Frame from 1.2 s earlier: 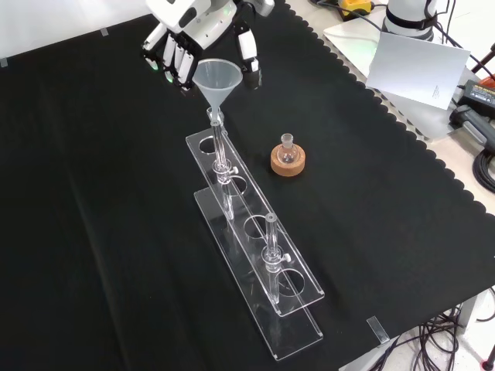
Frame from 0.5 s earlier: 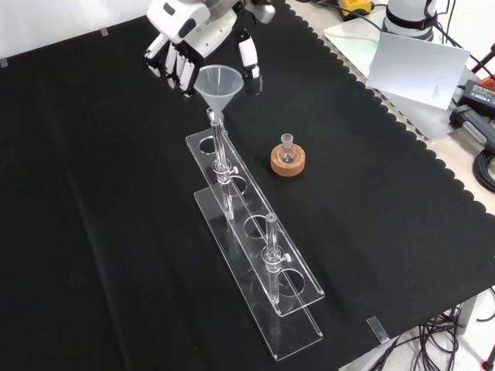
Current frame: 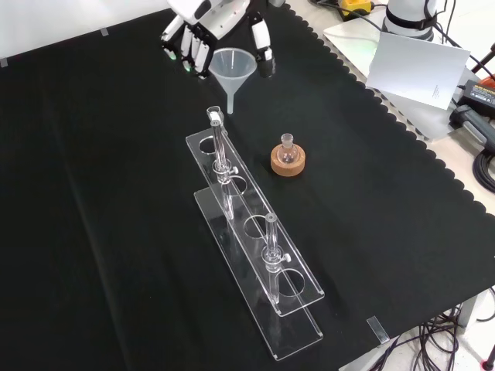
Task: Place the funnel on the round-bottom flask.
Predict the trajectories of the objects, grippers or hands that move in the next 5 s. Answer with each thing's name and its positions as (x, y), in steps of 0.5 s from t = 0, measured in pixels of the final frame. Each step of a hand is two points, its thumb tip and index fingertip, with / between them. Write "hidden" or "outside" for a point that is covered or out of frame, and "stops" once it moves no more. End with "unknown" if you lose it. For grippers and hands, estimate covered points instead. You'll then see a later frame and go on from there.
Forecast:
translucent plastic funnel: (232, 73) (253, 70) (264, 76) (275, 82) (282, 88) (284, 94) (285, 99) (284, 103) (284, 108) (283, 113) (282, 119)
white five-fingered robot hand: (267, 74)/(203, 78) (288, 71)/(226, 77) (298, 76)/(237, 84) (308, 81)/(249, 90) (314, 86)/(257, 96) (315, 91)/(259, 102) (316, 96)/(260, 108) (315, 99)/(260, 113) (314, 104)/(259, 118) (313, 108)/(258, 123) (312, 115)/(258, 129)

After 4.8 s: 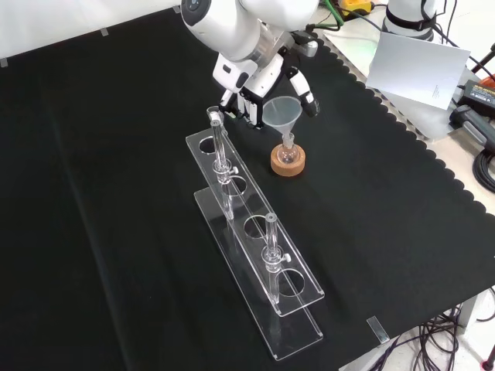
white five-fingered robot hand: (312, 114)/(258, 128) (312, 115)/(258, 129) (313, 114)/(259, 128) (314, 114)/(261, 128) (316, 114)/(263, 127) (317, 118)/(264, 130) (316, 120)/(263, 133) (315, 119)/(261, 133) (314, 118)/(258, 132) (314, 114)/(251, 129) (316, 107)/(242, 123)

